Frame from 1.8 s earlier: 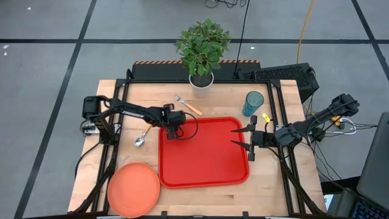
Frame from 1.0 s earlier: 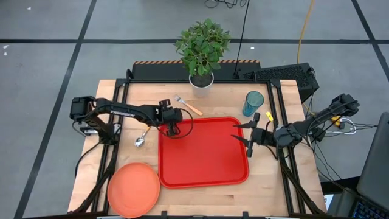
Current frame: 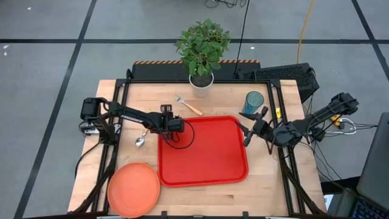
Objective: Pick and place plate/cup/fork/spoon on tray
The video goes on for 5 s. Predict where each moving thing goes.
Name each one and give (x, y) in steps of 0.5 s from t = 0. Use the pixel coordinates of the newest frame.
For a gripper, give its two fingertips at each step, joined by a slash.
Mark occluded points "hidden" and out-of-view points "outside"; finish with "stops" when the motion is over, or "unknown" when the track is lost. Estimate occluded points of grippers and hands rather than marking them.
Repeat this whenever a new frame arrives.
translucent blue cup: (252, 103) (252, 103) (252, 103) (252, 103) (252, 103) (252, 103) (252, 103) (253, 103) (253, 102) (237, 110) (216, 119)
robot's left gripper: (172, 116)/(172, 122) (174, 113)/(175, 119) (183, 112)/(184, 118) (200, 108)/(200, 116) (201, 108)/(200, 116) (200, 107)/(200, 115) (199, 105)/(199, 113) (199, 105)/(199, 113) (199, 106)/(198, 114) (191, 102)/(191, 109) (182, 100)/(182, 107)
robot's right gripper: (236, 121)/(240, 114) (236, 121)/(240, 114) (239, 114)/(245, 107) (241, 100)/(247, 93) (249, 101)/(253, 95) (248, 103)/(252, 97) (244, 104)/(249, 99) (247, 105)/(250, 103) (254, 105)/(254, 105) (240, 111)/(240, 111) (218, 124)/(218, 124)

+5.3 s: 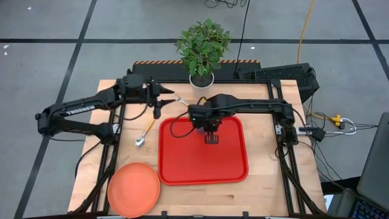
robot's left gripper: (174, 93)/(175, 100) (168, 93)/(169, 101) (167, 92)/(167, 100) (167, 92)/(167, 100) (167, 94)/(167, 101) (178, 104)/(179, 111) (188, 106)/(190, 112) (200, 109)/(203, 115) (198, 107)/(202, 113) (196, 111)/(200, 116) (193, 111)/(197, 117)
robot's right gripper: (209, 127)/(209, 127) (206, 127)/(206, 127) (210, 130)/(210, 130) (207, 132)/(207, 129) (207, 129)/(207, 123) (222, 118)/(225, 112) (234, 129)/(238, 125) (241, 126)/(244, 122) (242, 129)/(245, 125) stops

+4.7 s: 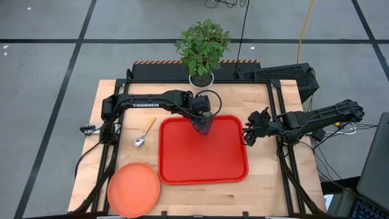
translucent blue cup: (206, 122) (203, 122) (197, 123) (185, 123) (180, 123) (178, 123) (176, 124) (174, 124) (172, 121) (170, 119) (170, 123)
robot's left gripper: (194, 111)/(198, 117) (194, 113)/(196, 115) (192, 117)/(192, 117) (181, 116)/(181, 116) (176, 116)/(176, 116) (173, 113)/(173, 113) (172, 113)/(172, 114) (172, 113)/(172, 113) (168, 113)/(168, 113) (166, 113)/(166, 113) (166, 115)/(166, 116)

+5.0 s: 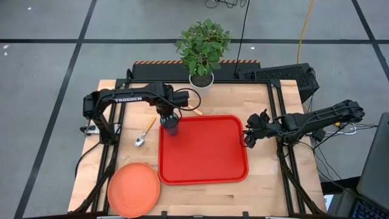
robot's left gripper: (166, 115)/(166, 116) (165, 116)/(167, 118) (165, 116)/(166, 118) (166, 108)/(167, 111) (153, 98)/(154, 100) (146, 111)/(148, 113) (144, 119)/(146, 121) (148, 120)/(149, 122) (152, 118)/(154, 120) stops
robot's right gripper: (242, 131)/(245, 127) (242, 131)/(245, 127) (242, 131)/(244, 127) (241, 131)/(244, 127) (242, 131)/(244, 127) (238, 131)/(240, 127) (227, 130)/(228, 125) (213, 118)/(214, 113) (207, 113)/(209, 108) (208, 113)/(210, 108) (213, 115)/(214, 110)

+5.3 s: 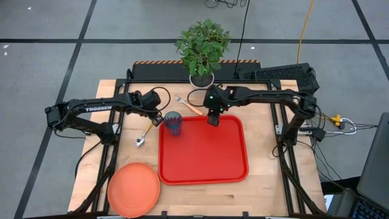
fork with orange handle: (188, 105) (188, 105) (188, 105) (188, 105) (188, 106) (189, 106) (192, 105) (195, 103) (209, 109) (222, 123) (230, 137)
robot's left gripper: (156, 112)/(157, 114) (147, 111)/(148, 113) (144, 107)/(145, 109) (143, 105)/(145, 107) (143, 105)/(145, 107) (144, 105)/(145, 107) (144, 105)/(145, 107) (144, 105)/(145, 107) (144, 100)/(146, 102) (155, 94)/(157, 96) (163, 96)/(164, 99)
robot's right gripper: (207, 115)/(208, 110) (199, 110)/(201, 106) (197, 113)/(198, 109) (195, 109)/(196, 105) (195, 113)/(197, 109) (196, 114)/(198, 110) (197, 112)/(198, 110) (198, 110)/(199, 108) (218, 116)/(219, 114) (231, 133)/(233, 132) (234, 150)/(236, 150)

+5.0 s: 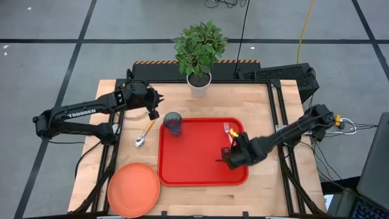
fork with orange handle: (230, 137) (231, 142) (233, 147) (236, 150) (237, 150) (235, 151) (236, 155) (238, 155) (238, 155) hidden (238, 155)
robot's left gripper: (163, 96)/(164, 99) (166, 100)/(166, 103) (165, 101)/(165, 104) (165, 101)/(165, 104) (165, 102)/(165, 104) (164, 102)/(165, 104) (164, 102)/(165, 105) (164, 102)/(165, 105) (164, 102)/(164, 105) (164, 102)/(165, 105) (157, 104)/(158, 107)
robot's right gripper: (234, 150)/(236, 150) (233, 161)/(236, 161) (233, 164)/(235, 164) (235, 166)/(238, 166) (234, 167)/(238, 167) (236, 169)/(239, 168) (234, 170)/(239, 170) (236, 170)/(242, 169) (233, 164)/(239, 163) (219, 152)/(222, 148) (208, 143)/(210, 138)

